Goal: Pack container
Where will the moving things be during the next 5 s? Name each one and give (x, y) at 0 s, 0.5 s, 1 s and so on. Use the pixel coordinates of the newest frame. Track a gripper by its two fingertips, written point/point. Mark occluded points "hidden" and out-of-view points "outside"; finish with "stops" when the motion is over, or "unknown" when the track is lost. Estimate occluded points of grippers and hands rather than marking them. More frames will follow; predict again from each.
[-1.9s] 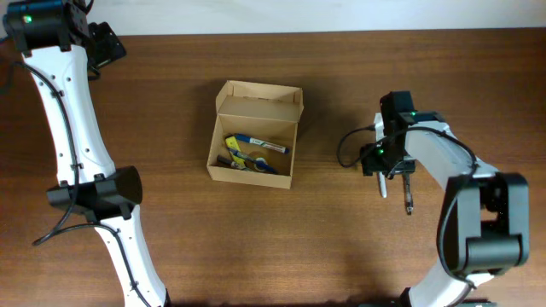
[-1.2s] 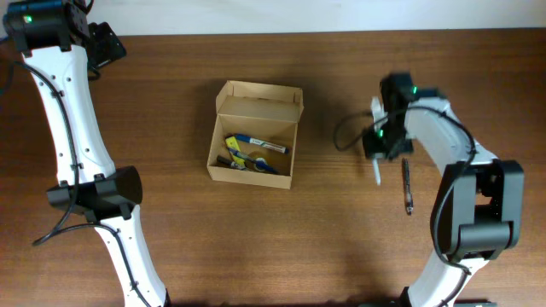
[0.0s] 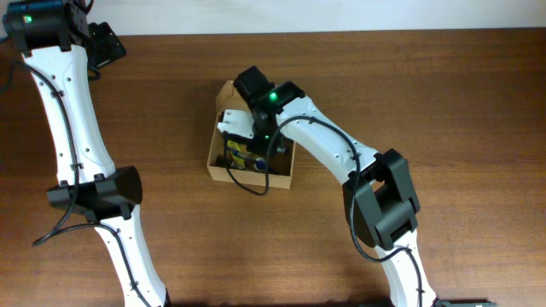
black ballpoint pen: (408, 186) (408, 186) (408, 186) (408, 186) (408, 186) (410, 186) (373, 145) (303, 129) (261, 149) hidden hidden
robot's right gripper: (256, 145)/(256, 145) (262, 158)/(268, 141) (298, 86)/(319, 65) (436, 123)/(462, 126) (405, 175)/(426, 179) (409, 182)/(412, 182) (399, 162)/(399, 162) (273, 121)/(273, 121) (246, 146)/(246, 146) (249, 166)/(250, 160) (242, 147)/(254, 126)

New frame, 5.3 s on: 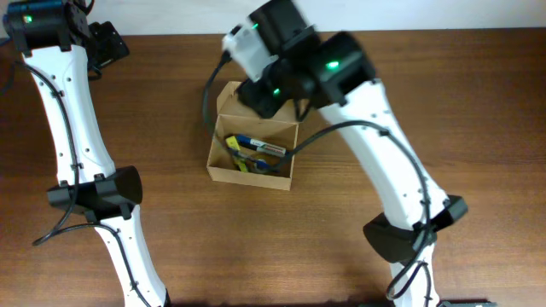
cardboard box with hinged lid: (255, 136) (255, 136) (255, 136) (255, 136) (255, 128) (255, 119) (254, 131) (253, 148) (253, 148) (255, 149) (258, 151)
robot's left gripper: (71, 79)/(115, 55) (130, 66)/(130, 66) (187, 102)/(187, 102) (217, 114)/(217, 114) (229, 100)/(229, 100) (220, 67)/(220, 67) (219, 70)/(219, 70) (217, 67)/(217, 67) (216, 89)/(216, 89) (216, 145)/(216, 145) (228, 157)/(228, 157)
robot's right gripper: (243, 103)/(260, 83) (350, 55)/(350, 55) (346, 109)/(346, 109) (314, 131)/(314, 131) (293, 104)/(293, 104) (294, 73)/(294, 73) (284, 99)/(284, 99) (290, 110)/(290, 110) (292, 134)/(292, 134) (292, 146)/(292, 146) (295, 155)/(295, 155)

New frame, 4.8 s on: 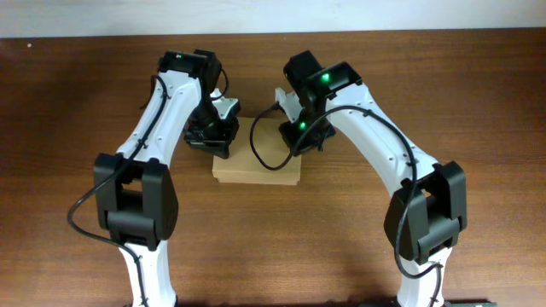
robot's left gripper: (228, 157)/(228, 157) (228, 154)/(228, 154) (174, 73)/(178, 73) (106, 92)/(111, 91) (97, 175)/(147, 169) (96, 183)/(152, 176) stops
robot's right gripper: (294, 151)/(294, 151) (297, 141)/(297, 141) (341, 63)/(341, 63) (445, 99)/(445, 99) (467, 223)/(494, 223) (446, 222)/(513, 224) (447, 216)/(513, 219) (445, 176)/(505, 186) (405, 186)/(452, 192) (399, 191)/(443, 196) (396, 193)/(440, 198)

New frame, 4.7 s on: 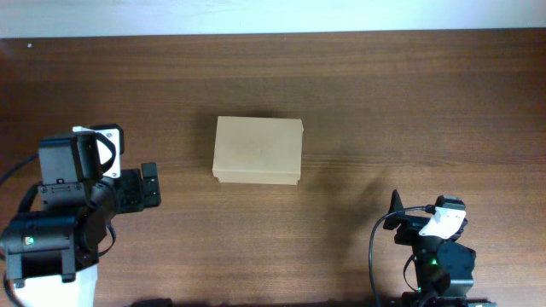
robot's left gripper: (96, 183)/(152, 176) (96, 183)/(152, 176) (104, 184)/(159, 178) (120, 183)/(171, 177) (131, 193)/(178, 188) stops

